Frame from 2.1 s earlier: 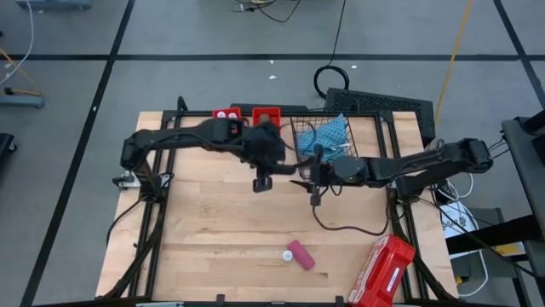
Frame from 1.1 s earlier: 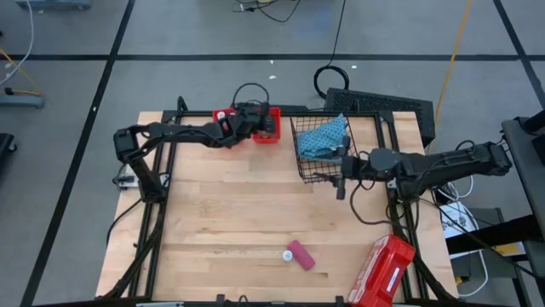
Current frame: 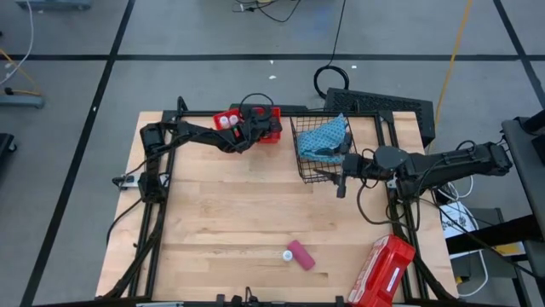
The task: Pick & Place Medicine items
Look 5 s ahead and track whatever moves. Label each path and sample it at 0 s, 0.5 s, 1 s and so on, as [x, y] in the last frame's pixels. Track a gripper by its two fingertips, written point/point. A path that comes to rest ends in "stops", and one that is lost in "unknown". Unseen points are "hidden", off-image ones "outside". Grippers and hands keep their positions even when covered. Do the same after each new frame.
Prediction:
robot's left gripper: [267, 119]/[271, 119] [265, 119]/[274, 117] [263, 104]/[273, 107] [244, 153]/[252, 161] [227, 150]/[237, 154] [220, 141]/[230, 145] [225, 140]/[235, 145] [252, 207]/[250, 220] [285, 250]/[283, 266] [289, 245]/[288, 260] [288, 246]/[288, 261]
robot's right gripper: [313, 168]/[315, 154] [313, 169]/[315, 154] [313, 169]/[315, 155] [313, 172]/[315, 158] [313, 172]/[315, 158] [313, 172]/[315, 158] [314, 194]/[314, 179] [311, 205]/[311, 190] stops

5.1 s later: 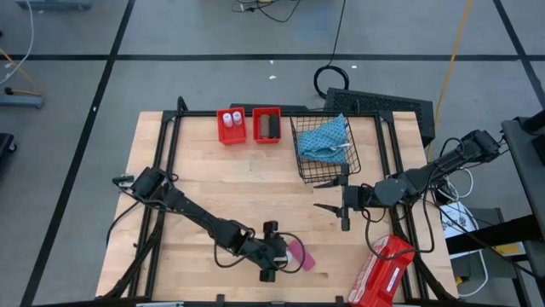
small white medicine bottle: [288, 255] [288, 254] [288, 253] [288, 252] [285, 242] [264, 196] [243, 145] [234, 126] [235, 128] stops
robot's left gripper: [288, 246]/[287, 261] [288, 246]/[287, 261] [290, 246]/[289, 260] [290, 245]/[289, 258] [291, 243]/[290, 252] [268, 189]/[270, 198] [244, 135]/[249, 142] [231, 121]/[236, 124] [235, 126]/[240, 129] [233, 125]/[241, 131] [230, 117]/[241, 125]
robot's right gripper: [314, 203]/[314, 188] [314, 203]/[314, 188] [314, 203]/[314, 188] [314, 203]/[314, 188] [314, 203]/[314, 188] [314, 203]/[314, 188] [314, 202]/[314, 187] [310, 187]/[312, 173] [309, 182]/[312, 168] stops

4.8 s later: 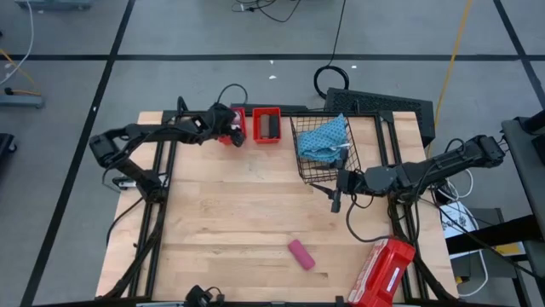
pink bandage roll: [301, 254] [301, 254] [301, 254] [301, 254] [302, 254] [302, 254] [302, 254] [304, 243] [297, 199] [270, 132] [263, 116]
robot's left gripper: [231, 122]/[241, 130] [236, 116]/[246, 124] [268, 171]/[266, 185] [284, 230]/[275, 247] [296, 239]/[285, 252] [301, 242]/[290, 254] [303, 243]/[293, 255] [298, 240]/[296, 243] [293, 203]/[292, 206] [261, 129]/[263, 130] [259, 120]/[261, 120]
robot's right gripper: [309, 183]/[312, 169] [309, 183]/[312, 169] [309, 183]/[311, 169] [309, 184]/[311, 170] [319, 189]/[319, 175] stops

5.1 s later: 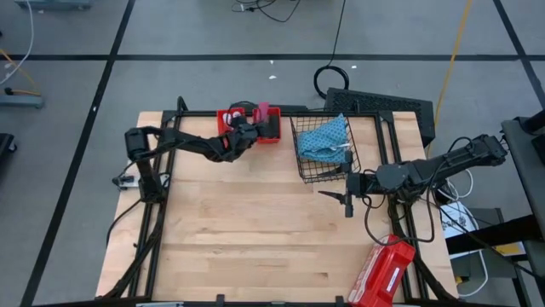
robot's left gripper: [259, 122]/[262, 121] [260, 124]/[268, 121] [262, 122]/[271, 128] [205, 139]/[206, 155] [210, 163]/[208, 177] [209, 163]/[209, 178] [214, 165]/[215, 179] [216, 169]/[215, 183] stops
robot's right gripper: [318, 190]/[318, 176] [318, 191]/[318, 176] [318, 190]/[319, 176] [324, 186]/[324, 171] [329, 184]/[329, 170] [339, 182]/[340, 169] [343, 183]/[343, 171] [347, 184]/[346, 172] [343, 193]/[342, 181] stops

